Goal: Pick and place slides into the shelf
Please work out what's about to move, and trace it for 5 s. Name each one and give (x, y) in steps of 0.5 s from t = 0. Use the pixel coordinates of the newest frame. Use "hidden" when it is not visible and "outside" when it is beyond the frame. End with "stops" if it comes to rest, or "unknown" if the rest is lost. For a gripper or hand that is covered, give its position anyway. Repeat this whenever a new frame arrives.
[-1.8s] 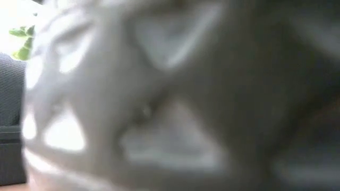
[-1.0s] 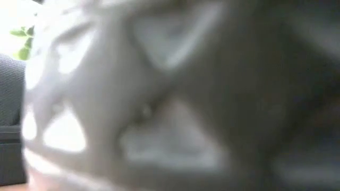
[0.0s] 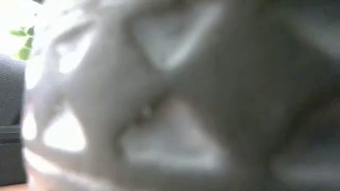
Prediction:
dark gray slide sandal: (16, 122) (16, 122) (16, 122) (16, 122) (16, 122) (24, 122) (39, 130) (44, 131) (38, 97) hidden hidden

